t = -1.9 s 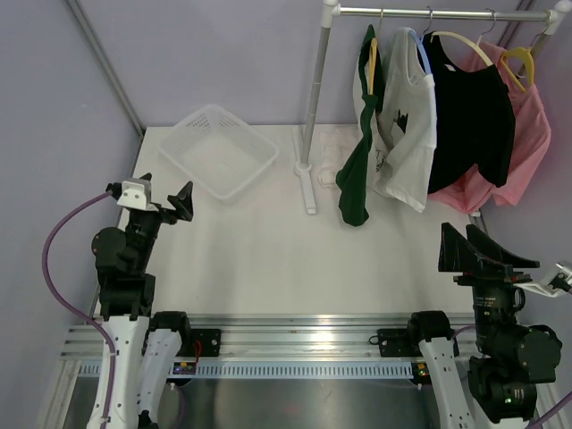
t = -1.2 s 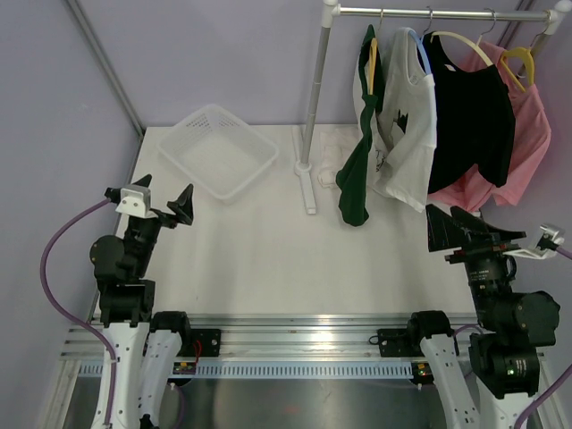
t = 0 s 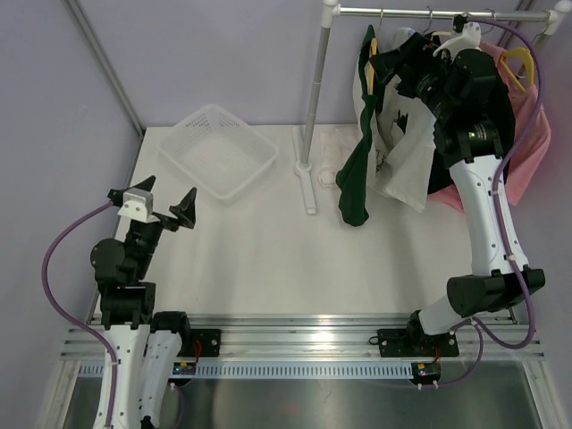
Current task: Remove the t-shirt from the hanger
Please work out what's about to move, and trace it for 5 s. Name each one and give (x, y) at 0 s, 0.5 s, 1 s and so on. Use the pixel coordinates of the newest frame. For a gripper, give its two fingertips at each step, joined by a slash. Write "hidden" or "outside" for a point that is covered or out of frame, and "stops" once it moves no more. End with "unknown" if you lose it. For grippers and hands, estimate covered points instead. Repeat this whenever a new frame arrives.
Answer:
green and white t-shirt: (357, 143) (357, 143) (357, 143) (357, 143) (355, 144) (355, 145) (359, 143) (359, 144) (358, 154) (357, 172) (344, 202)
yellow-orange hanger: (373, 67) (372, 67) (372, 67) (370, 67) (368, 69) (370, 71) (376, 66) (378, 69) (377, 89) (373, 112) (353, 157)
robot's left gripper: (156, 176)/(194, 186) (161, 176)/(198, 186) (165, 176)/(201, 187) (167, 176)/(203, 188) (168, 176)/(203, 188) (170, 175)/(205, 187) (174, 176)/(207, 187) (174, 176)/(208, 188) (196, 186)/(224, 211) (204, 181)/(232, 208) (266, 174)/(288, 204)
robot's right gripper: (373, 59)/(397, 68) (354, 50)/(378, 55) (365, 43)/(383, 46) (368, 45)/(378, 47) (373, 46)/(373, 46) (374, 48)/(374, 48) (381, 42)/(381, 42) (384, 43)/(384, 43) (383, 64)/(383, 64) (383, 86)/(383, 86) (358, 139)/(358, 139)

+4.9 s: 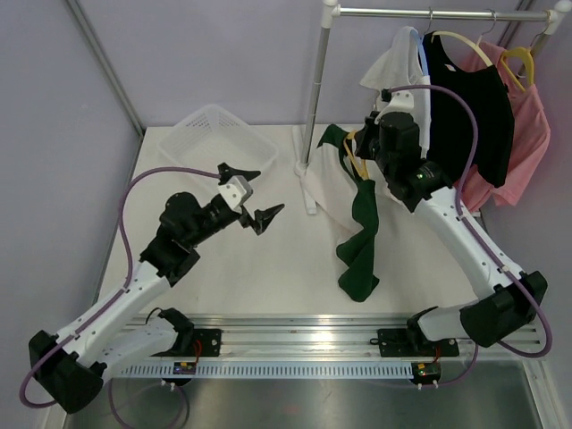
green and white t-shirt: (345, 202) (333, 202) (320, 207) (307, 211) (299, 214) stops
yellow-orange hanger: (356, 156) (333, 166) (303, 171) (279, 176) (267, 182) stops
robot's left gripper: (261, 173)/(283, 203) (280, 195)/(299, 227) (267, 196)/(289, 228) (273, 201)/(294, 233) (271, 199)/(292, 229) (268, 199)/(287, 225) (220, 172)/(253, 186) (209, 165)/(233, 169) (203, 163)/(236, 169) (221, 168)/(252, 177) (233, 169)/(240, 171)
robot's right gripper: (360, 135)/(360, 135) (332, 142)/(332, 142) (287, 152)/(287, 152) (274, 158)/(274, 158) (257, 165)/(257, 165) (254, 169)/(254, 169) (266, 167)/(266, 167) stops

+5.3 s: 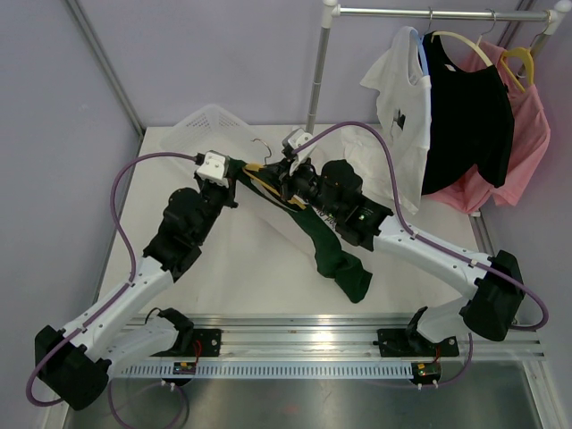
yellow-orange hanger: (271, 183) (263, 182) (257, 185) (260, 182) (265, 179) (274, 178) (275, 177) (288, 190) stops
robot's left gripper: (236, 169)/(236, 169) (234, 170)/(234, 170) (226, 174)/(226, 174) (216, 151)/(216, 151) (244, 149)/(244, 149) (259, 149)/(259, 149) (253, 136)/(253, 136) (257, 148)/(277, 165) (253, 176)/(275, 205) (276, 207)/(291, 243) (277, 205)/(291, 240)
robot's right gripper: (263, 168)/(263, 168) (252, 166)/(252, 166) (247, 169)/(247, 169) (235, 160)/(235, 160) (255, 153)/(255, 153) (265, 147)/(265, 147) (264, 143)/(264, 143) (279, 150)/(279, 150) (285, 145)/(285, 145) (282, 149)/(282, 149) (273, 156)/(273, 156)

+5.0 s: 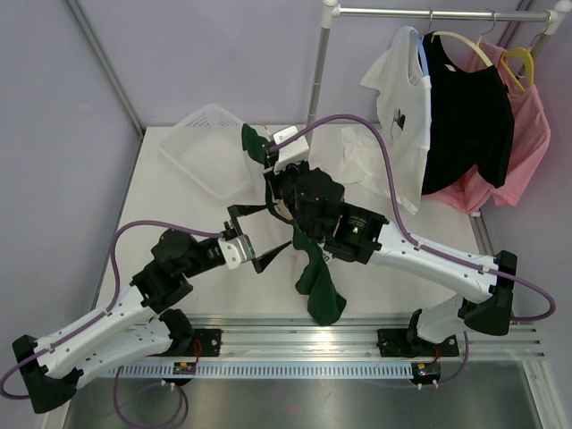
green and white t-shirt: (302, 228) (302, 229) (305, 230) (307, 224) (309, 216) (313, 208) (316, 200) (320, 188) (323, 181) (321, 188) (315, 198)
yellow-orange hanger: (287, 193) (283, 194) (286, 190) (294, 181) (305, 174) (319, 173) (332, 172) (342, 174) (347, 175) (350, 187) (345, 197)
robot's left gripper: (277, 205)/(292, 240) (291, 225)/(292, 228) (294, 233)/(294, 234) (306, 239)/(306, 240) (317, 246)/(318, 248) (320, 247)/(320, 247) (330, 249)/(330, 249) (329, 241)/(329, 241) (325, 227)/(325, 227) (312, 229)/(312, 229) (294, 201)/(295, 202)
robot's right gripper: (273, 156)/(273, 156) (265, 159)/(265, 159) (266, 151)/(266, 151) (280, 132)/(280, 132) (295, 132)/(295, 132) (315, 127)/(315, 127) (339, 129)/(339, 129) (353, 139)/(353, 139) (356, 142)/(356, 142) (363, 145)/(363, 145) (350, 158)/(350, 158)

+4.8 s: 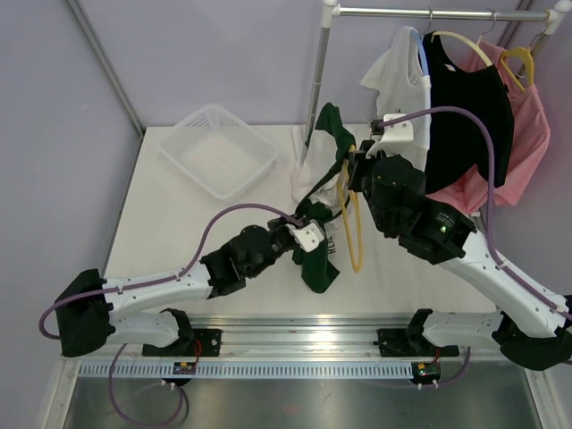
green and white t-shirt: (318, 194) (309, 206) (310, 209) (303, 216) (298, 217) (280, 205) (279, 203) (274, 207) (272, 208) (279, 218) (280, 227)
yellow-orange hanger: (348, 193) (341, 206) (351, 213) (337, 220) (335, 222) (349, 221) (357, 223) (339, 236) (367, 218) (365, 203) (372, 194)
robot's left gripper: (305, 211)/(305, 211) (261, 168)/(286, 186) (285, 195)/(300, 230) (288, 187)/(306, 216) (266, 170)/(266, 170) (227, 150)/(228, 150) (246, 154)/(246, 154) (221, 149)/(221, 149) (217, 149)/(217, 149) (273, 171)/(274, 171) (279, 200)/(289, 209)
robot's right gripper: (355, 153)/(355, 153) (339, 168)/(339, 168) (353, 177)/(353, 177) (333, 184)/(333, 184) (329, 185)/(329, 185) (342, 192)/(342, 192) (373, 190)/(373, 190) (331, 201)/(331, 201) (367, 201)/(367, 201) (378, 174)/(378, 174) (392, 169)/(392, 169)

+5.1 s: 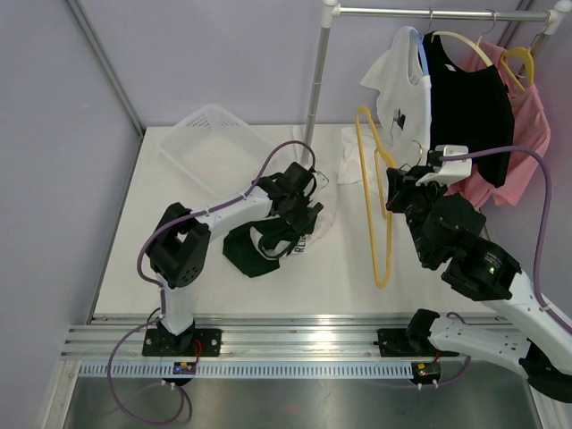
green and white t-shirt: (280, 229) (280, 232) (281, 236) (275, 226) (240, 162) (206, 97) (211, 130) (215, 150) (215, 156) stops
yellow-orange hanger: (376, 192) (378, 194) (382, 194) (379, 195) (369, 194) (359, 194) (362, 190) (363, 190) (366, 189) (362, 191) (361, 192)
robot's left gripper: (281, 205)/(300, 224) (288, 214)/(307, 233) (302, 222)/(303, 223) (297, 211)/(298, 212) (219, 111)/(220, 112) (179, 48)/(181, 48) (198, 98)/(200, 98) (202, 120)/(204, 120) (190, 133)/(198, 134) (174, 120)/(204, 124) (221, 146)/(251, 159)
robot's right gripper: (392, 169)/(392, 169) (392, 169)/(392, 169) (397, 172)/(397, 172) (396, 172)/(396, 172) (385, 169)/(385, 169) (367, 168)/(367, 168) (375, 165)/(375, 165) (378, 165)/(378, 165) (380, 165)/(380, 165) (371, 166)/(371, 166) (370, 165)/(370, 165)

